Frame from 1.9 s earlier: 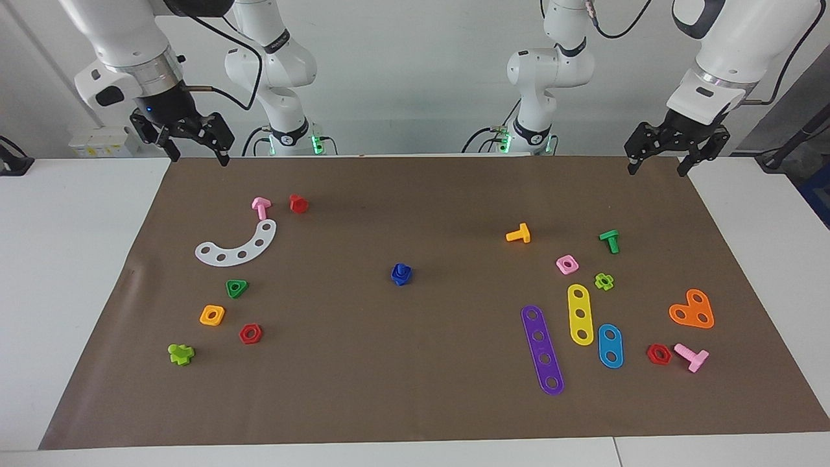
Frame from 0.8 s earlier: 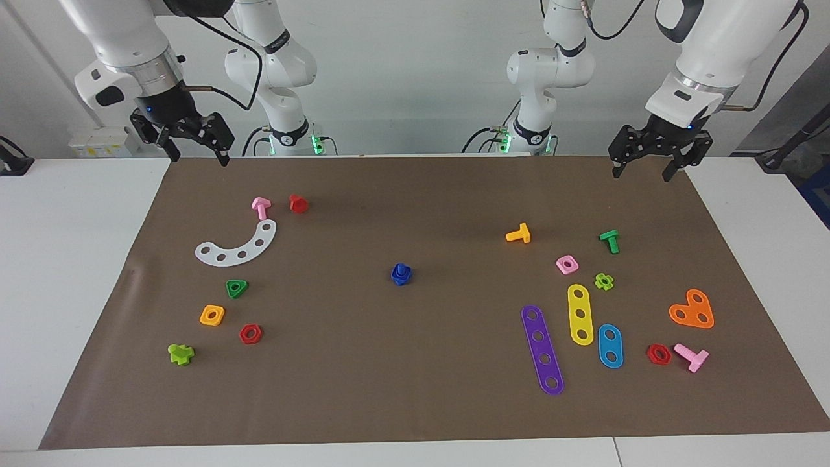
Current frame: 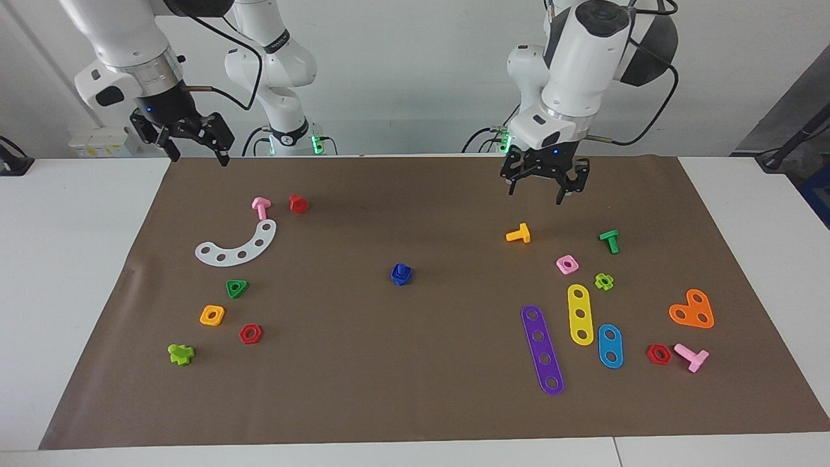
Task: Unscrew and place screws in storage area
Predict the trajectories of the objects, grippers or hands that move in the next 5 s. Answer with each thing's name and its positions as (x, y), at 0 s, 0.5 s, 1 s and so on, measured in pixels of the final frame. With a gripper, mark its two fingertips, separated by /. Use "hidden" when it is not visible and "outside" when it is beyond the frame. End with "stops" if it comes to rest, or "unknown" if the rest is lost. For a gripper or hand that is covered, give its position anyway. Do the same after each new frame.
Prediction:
blue square nut: (401, 272) (401, 272) (401, 272) (401, 272) (401, 272) (402, 272) (403, 270) (405, 263) (421, 253) (468, 261) (513, 274)
robot's left gripper: (512, 193)/(555, 201) (448, 221)/(488, 231) (407, 241)/(442, 251) (391, 260)/(424, 270) (389, 268)/(420, 278) (391, 271)/(416, 278) (394, 272)/(410, 277) (395, 262)/(412, 267) (405, 251)/(423, 256) (462, 264)/(480, 265) (505, 275)/(522, 276)
robot's right gripper: (178, 158)/(224, 162) (178, 158)/(224, 162) (178, 158)/(224, 162) (178, 158)/(224, 162) (178, 158)/(224, 162) (178, 158)/(224, 162) (178, 158)/(224, 162) (178, 158)/(224, 162) (177, 158)/(223, 162) (217, 172)/(264, 172) (345, 234)/(386, 232)

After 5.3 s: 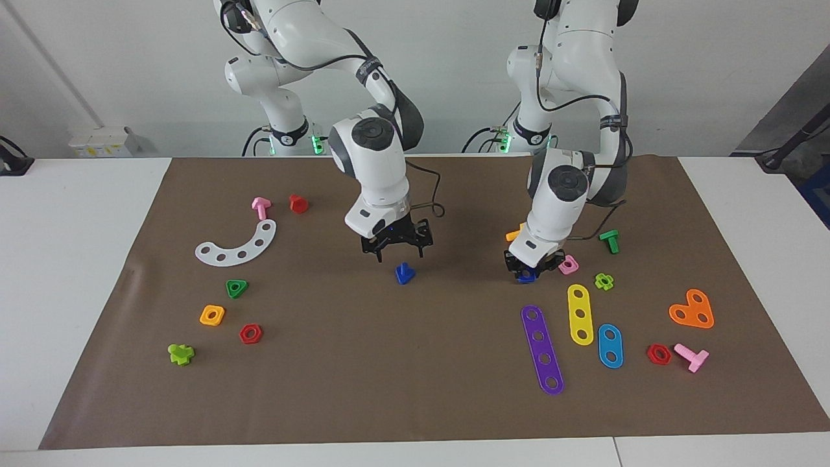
blue triangle-head screw: (405, 274) (405, 274) (405, 274) (405, 274) (405, 274) (338, 279) (265, 285) (261, 285) (272, 287) stops
robot's left gripper: (517, 275)/(534, 275) (517, 273)/(551, 273) (563, 251)/(602, 253) (620, 203)/(664, 205) (643, 168)/(692, 169) (638, 169)/(685, 171) stops
robot's right gripper: (380, 259)/(418, 255) (388, 270)/(422, 265) (395, 273)/(410, 270) (399, 276)/(413, 273) (400, 276)/(409, 274) (379, 278)/(387, 277) (259, 286)/(267, 285) (253, 287)/(261, 286) (266, 288)/(275, 286) (248, 288)/(280, 283) (207, 259)/(252, 259)

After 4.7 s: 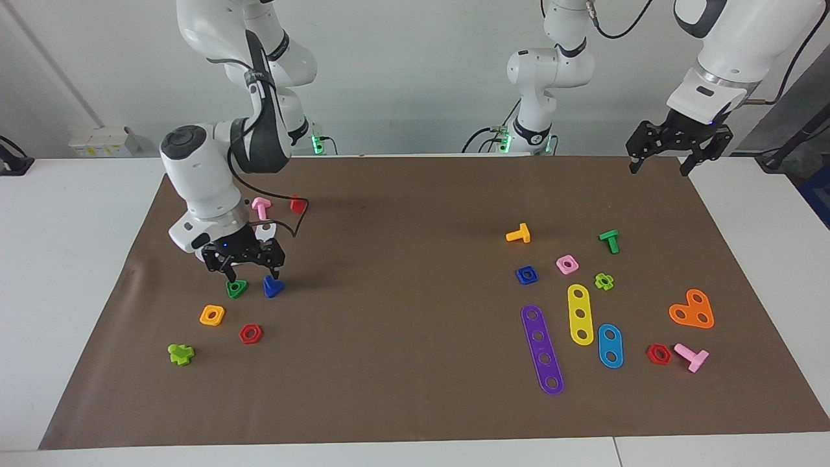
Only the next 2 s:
robot's right gripper: (235, 280)/(275, 277) (195, 242)/(242, 243) (171, 182)/(220, 186) (173, 182)/(221, 186) (180, 182)/(229, 186)

